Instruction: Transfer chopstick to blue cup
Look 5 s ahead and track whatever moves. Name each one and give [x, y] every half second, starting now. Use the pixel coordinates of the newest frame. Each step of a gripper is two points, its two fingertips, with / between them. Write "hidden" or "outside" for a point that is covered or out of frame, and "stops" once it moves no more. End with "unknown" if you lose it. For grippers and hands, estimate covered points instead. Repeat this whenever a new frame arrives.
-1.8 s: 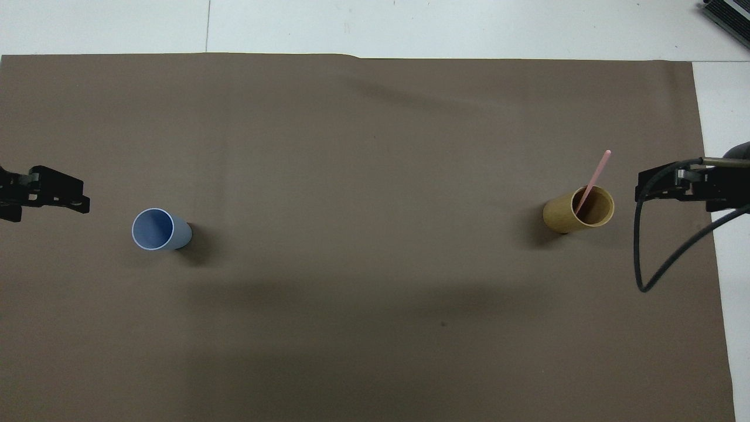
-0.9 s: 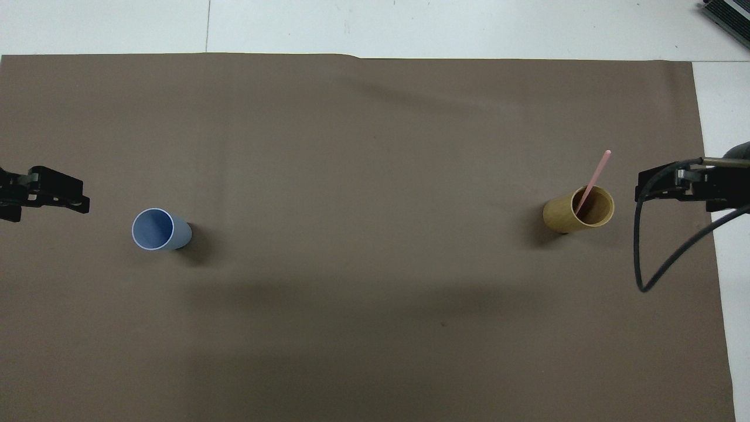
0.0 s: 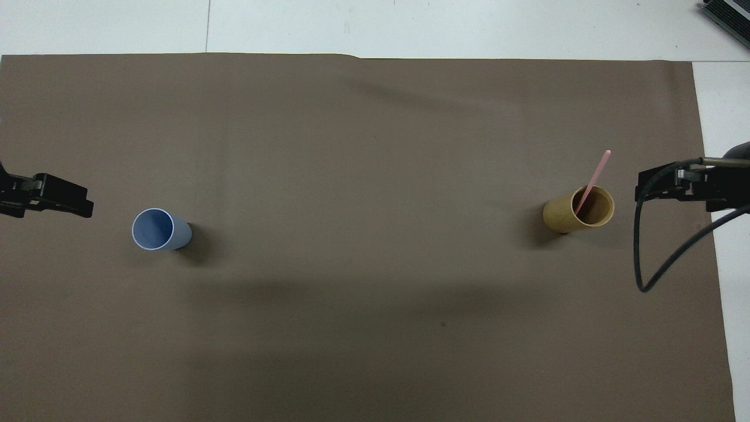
robot's left gripper: [85, 208]/[20, 209] [82, 205]/[16, 206] [88, 201]/[23, 200] [91, 214]/[27, 213] [91, 216]/[27, 214] [103, 215]/[43, 213] [127, 214]/[76, 212] [145, 221]/[97, 219] [143, 225]/[115, 223] [136, 225]/[125, 225] [133, 225]/[131, 225]

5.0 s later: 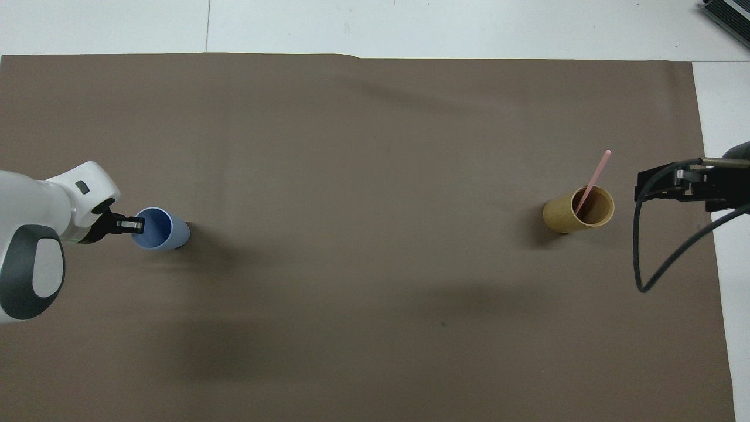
blue cup: [159, 229] [173, 227] [239, 227] [305, 229] [321, 228] stops
robot's left gripper: [133, 225]/[131, 225] [135, 225]/[133, 225] [216, 221]/[214, 221] [296, 232]/[293, 232] [301, 226]/[299, 226] [304, 225]/[300, 226] [318, 221]/[287, 223] [247, 214]/[194, 215] [151, 217]/[93, 214] [121, 220]/[61, 215] [124, 225]/[64, 214]
robot's right gripper: [707, 203]/[640, 194] [706, 203]/[639, 194] [706, 203]/[639, 194] [706, 203]/[639, 194] [706, 203]/[639, 194] [707, 203]/[639, 194] [699, 196]/[633, 187] [692, 183]/[629, 174] [657, 153]/[601, 144] [637, 147]/[593, 142] [623, 143]/[591, 139]

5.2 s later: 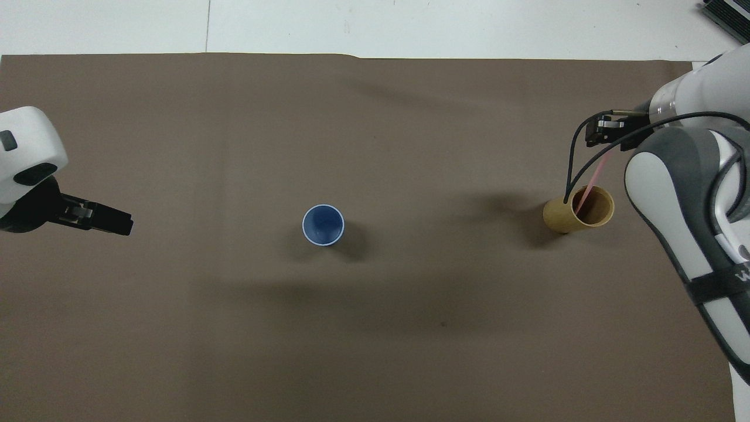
pink chopstick: [592, 186] [592, 186] [592, 186] [589, 186] [589, 185] [601, 180] [592, 179] [502, 186] [400, 192] hidden hidden
robot's left gripper: [125, 225]/[65, 214] [120, 225]/[60, 214] [115, 224]/[54, 214] [114, 224]/[53, 214] [112, 224]/[51, 214] [99, 222]/[37, 215] [91, 217]/[28, 210] [94, 217]/[31, 209] [87, 213]/[23, 205] stops
robot's right gripper: [621, 144]/[590, 140] [618, 145]/[589, 141] [611, 146]/[592, 144] [608, 151]/[595, 151] [605, 150]/[600, 150] [630, 137]/[625, 137] [640, 135]/[634, 135] [542, 148]/[535, 148] [423, 152]/[416, 153] [333, 157]/[327, 158] [325, 161]/[320, 162]

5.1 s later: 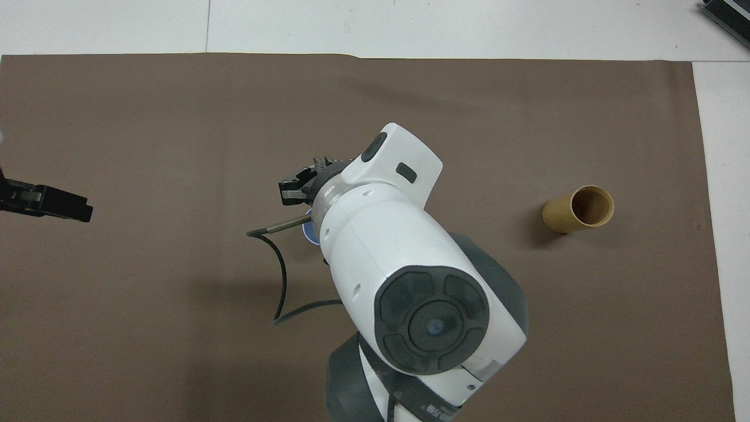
robot's right gripper: [326, 162]/[321, 163] [330, 180]/[325, 181] [338, 195]/[333, 196] [333, 203]/[328, 204] [338, 205]/[321, 208] [358, 198]/[302, 208] [440, 180]/[380, 180] [592, 179]/[528, 172] [653, 200]/[587, 195] stops

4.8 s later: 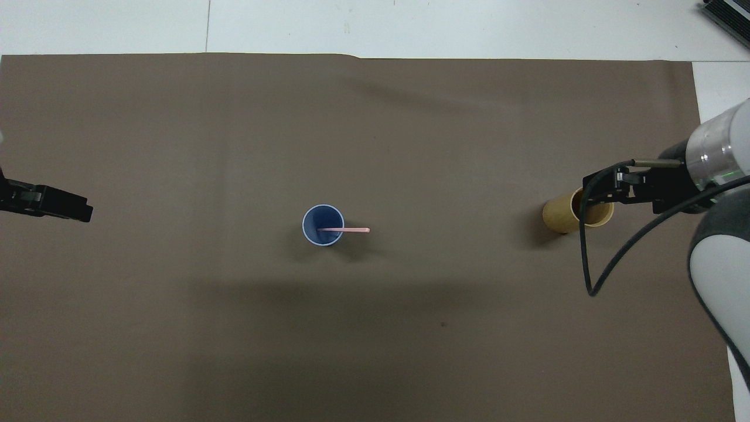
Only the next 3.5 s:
robot's right gripper: [653, 205]/[588, 199] [651, 204]/[587, 198] [651, 203]/[586, 197] [651, 200]/[586, 195] [649, 200]/[584, 194] [655, 196]/[590, 190] [669, 207]/[600, 201] [671, 209]/[603, 203]

